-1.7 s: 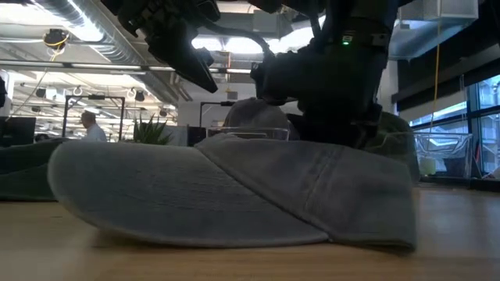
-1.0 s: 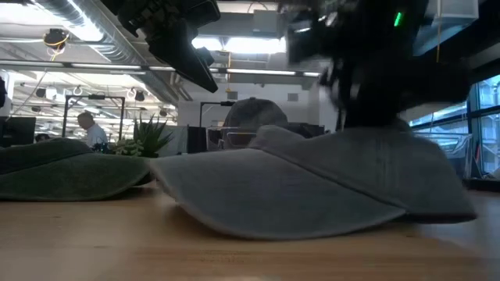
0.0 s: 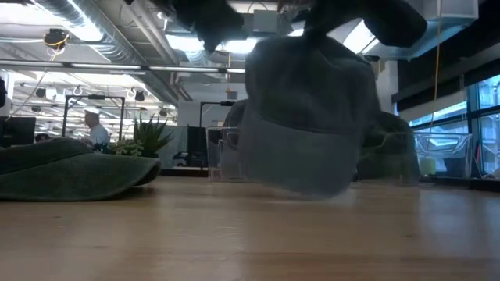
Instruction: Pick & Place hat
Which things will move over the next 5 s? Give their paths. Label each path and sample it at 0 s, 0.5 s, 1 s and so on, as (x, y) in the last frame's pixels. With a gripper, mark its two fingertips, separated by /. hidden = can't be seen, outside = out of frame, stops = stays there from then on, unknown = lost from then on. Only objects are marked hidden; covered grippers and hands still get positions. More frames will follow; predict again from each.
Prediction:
grey baseball cap: (306, 116) (290, 100) (272, 85) (255, 80) (251, 71) (255, 66) (255, 65) (253, 67) (245, 72) (254, 70) (255, 87)
robot's left gripper: (246, 38)/(242, 25) (249, 17)/(247, 2) (248, 14)/outside (247, 8)/outside (245, 11)/outside (240, 18)/(235, 1) (240, 15)/outside (240, 9)/(239, 4) (240, 5)/(239, 5) (247, 16)/(247, 16) (245, 47)/(245, 47)
robot's right gripper: (307, 42)/(306, 41) (297, 26)/(296, 25) (275, 13)/(275, 13) (259, 12)/(258, 12) (254, 7)/(254, 6) (254, 0)/outside (254, 3)/(254, 2) (253, 5)/(252, 4) (254, 12)/outside (323, 5)/(319, 2) (358, 57)/(361, 51)

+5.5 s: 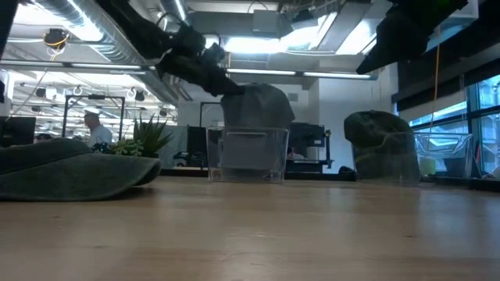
grey baseball cap: (255, 126) (251, 135) (251, 137) stops
robot's left gripper: (244, 90)/(244, 90) (237, 106)/(237, 105) (236, 102)/(237, 101) (233, 101)/(237, 99) (225, 97)/(230, 96) (190, 67)/(190, 58) (96, 108)/(102, 105) (35, 137)/(48, 134) outside/(11, 124) outside outside

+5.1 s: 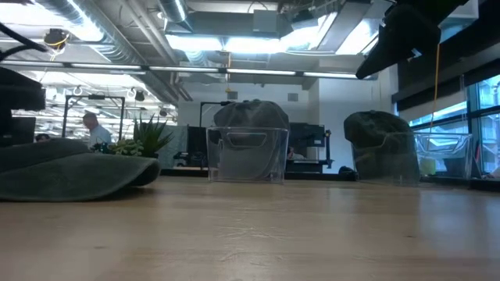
dark green baseball cap: (64, 170) (120, 162) (176, 155) (234, 128) (286, 101) (289, 99) (288, 99) (316, 77) (378, 56) (415, 72) (401, 107)
robot's left gripper: outside (38, 194)/(40, 195) (154, 129)/(154, 129) (249, 46)/(249, 47) (262, 36)/(261, 36) (262, 35)/(262, 35) (262, 34)/(262, 36) (264, 31)/(263, 35) (260, 39)/(259, 40) (259, 44)/(259, 45) (259, 46)/(259, 46)
robot's right gripper: (357, 77)/(359, 72) (352, 73)/(355, 69) (325, 57)/(330, 60) (292, 12)/(290, 28) (283, 1)/(284, 27) (279, 21)/(278, 40) (278, 30)/(278, 32) (304, 16)/(304, 19) outside (393, 31)/(393, 30) (377, 70)/(377, 69)

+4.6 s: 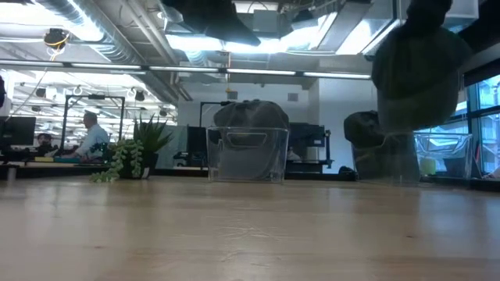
dark green baseball cap: (419, 80) (398, 113) (395, 131) (394, 136) (393, 138) stops
robot's left gripper: (259, 45)/(259, 46) (259, 46)/(259, 46) (258, 49)/(259, 50) (256, 53)/(258, 54) (256, 54)/(258, 55) (255, 55)/(257, 56) (235, 21)/(237, 14) (173, 39)/(171, 28) (153, 62)/(150, 51) (140, 66)/(137, 56) (141, 73)/(139, 62)
robot's right gripper: (395, 39)/(396, 38) (376, 76)/(377, 75) (379, 97)/(379, 95) (379, 105)/(378, 102) (380, 105)/(379, 100) (381, 97)/(384, 83) (334, 38)/(333, 46) (359, 34)/(344, 53) (393, 52)/(370, 72) (390, 56)/(373, 74) (399, 58)/(384, 74)

